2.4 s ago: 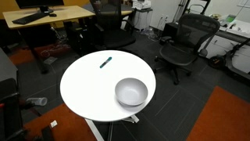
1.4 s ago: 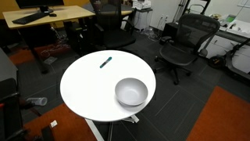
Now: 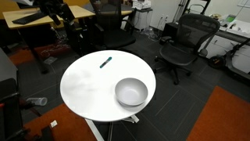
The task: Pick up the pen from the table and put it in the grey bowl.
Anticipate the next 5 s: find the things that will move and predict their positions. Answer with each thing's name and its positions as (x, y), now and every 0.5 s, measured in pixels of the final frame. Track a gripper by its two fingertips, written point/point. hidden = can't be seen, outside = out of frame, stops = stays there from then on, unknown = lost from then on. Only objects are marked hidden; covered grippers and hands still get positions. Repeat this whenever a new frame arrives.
gripper: (73, 28)/(60, 24) (83, 36)/(70, 32) (89, 41)/(76, 37) (96, 47)/(84, 42) (103, 52)/(92, 48) (106, 55)/(94, 51) (108, 56)/(97, 52) (109, 58)/(99, 55) (111, 60)/(100, 57) (111, 62)/(101, 58) (108, 63)/(103, 61)

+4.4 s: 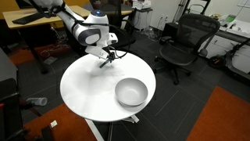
teal pen: (106, 62) (106, 62) (106, 62) (110, 53) (114, 47) (116, 46) (120, 49) (126, 58) (128, 67) (129, 75) (130, 83)
gripper: (111, 62)/(101, 58) (109, 63)/(103, 61) (107, 63)/(105, 62) (110, 55)/(108, 55) (116, 47)/(114, 46) (118, 47)/(116, 45) (121, 51)/(120, 49) (128, 60)/(126, 58) (131, 69)/(129, 67) (131, 77)/(129, 75) (131, 83)/(130, 81)

